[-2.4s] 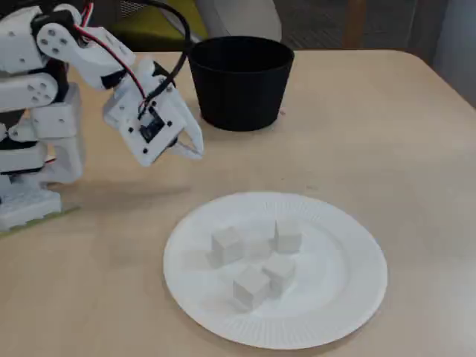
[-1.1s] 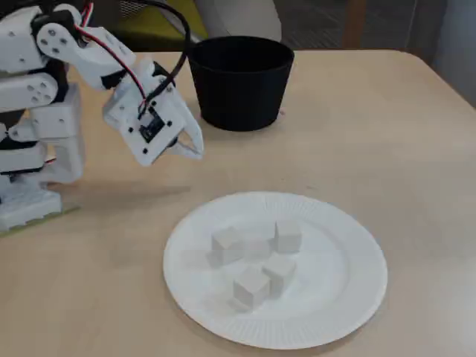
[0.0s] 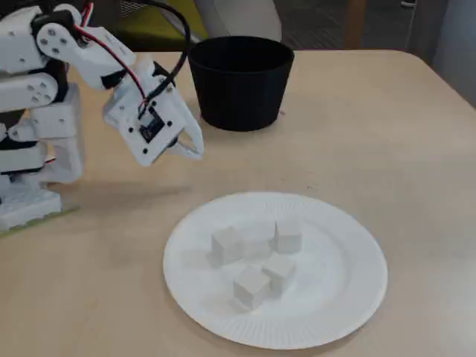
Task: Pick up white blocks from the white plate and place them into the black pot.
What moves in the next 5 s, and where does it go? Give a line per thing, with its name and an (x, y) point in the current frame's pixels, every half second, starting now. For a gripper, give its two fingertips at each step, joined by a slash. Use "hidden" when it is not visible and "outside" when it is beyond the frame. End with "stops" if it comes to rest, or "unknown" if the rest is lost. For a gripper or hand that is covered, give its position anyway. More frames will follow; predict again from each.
white block: (251, 288) (251, 288) (251, 288) (251, 288) (251, 288) (251, 288) (251, 288) (251, 288) (254, 285) (264, 274) hidden
white robot gripper: (202, 158)/(202, 153) (202, 158)/(202, 153) (202, 158)/(202, 153) (201, 159)/(202, 154) (204, 160)/(205, 154) (205, 180)/(219, 178) (203, 213)/(239, 217) (204, 248)/(257, 260) (222, 281)/(272, 302) (245, 268)/(282, 291) outside

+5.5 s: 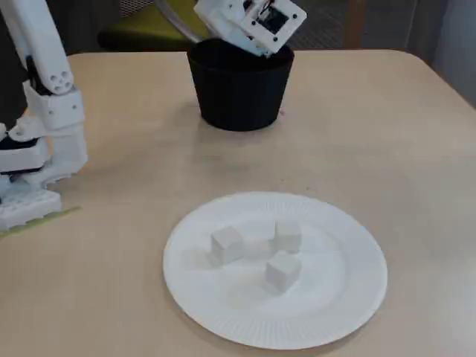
white block: (288, 237) (288, 237) (288, 237) (288, 237) (288, 237) (288, 237) (288, 237) (288, 237) hidden hidden (312, 190)
white robot gripper: (266, 56)/(278, 49) (262, 125)/(290, 128) (259, 195)/(301, 207) (255, 265)/(312, 286) (248, 158)/(286, 164) (241, 50)/(259, 43) (251, 99)/(266, 90) (251, 180)/(268, 172) (262, 216)/(282, 212) (274, 241)/(300, 240) (297, 199)/(327, 196)

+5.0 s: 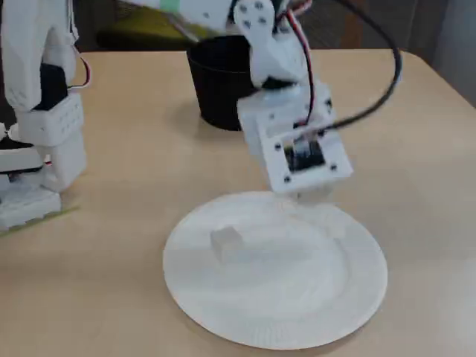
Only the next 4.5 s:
white block: (228, 245) (228, 245) (228, 245) (228, 245) (228, 245) (228, 245) (240, 248) (280, 1) hidden hidden
white robot gripper: (297, 199)/(327, 196) (238, 25)/(251, 11) (249, 71)/(271, 59) (233, 134)/(261, 140) (217, 196)/(251, 222) (210, 230)/(255, 266) (228, 248)/(254, 268) (271, 6)/(295, 10) (243, 21)/(263, 18) (222, 33)/(238, 24)

